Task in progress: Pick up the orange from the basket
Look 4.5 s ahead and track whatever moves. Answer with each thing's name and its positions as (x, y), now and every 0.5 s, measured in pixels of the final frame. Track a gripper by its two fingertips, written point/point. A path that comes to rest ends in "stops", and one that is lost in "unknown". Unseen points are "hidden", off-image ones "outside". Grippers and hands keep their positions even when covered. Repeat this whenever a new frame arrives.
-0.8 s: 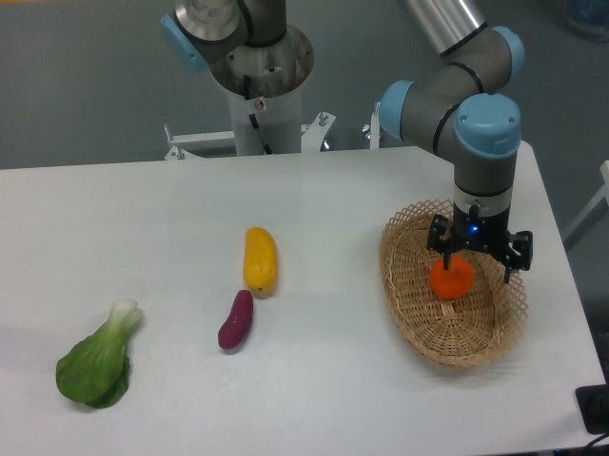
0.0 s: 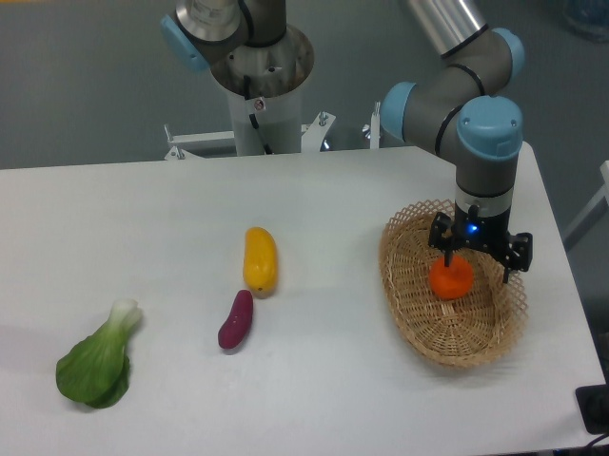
orange: (451, 277) (451, 277) (451, 277) (451, 277) (451, 277) (454, 278) (466, 280) (468, 283) (430, 280) (399, 280)
gripper: (507, 278)/(453, 263) (492, 275)/(441, 258) (490, 272)/(439, 256) (480, 275)/(431, 259) (477, 281)/(429, 265) (470, 286)/(426, 270) (472, 284)/(441, 273) (500, 290)/(462, 283) (449, 282)/(404, 277) (417, 289)/(374, 283)

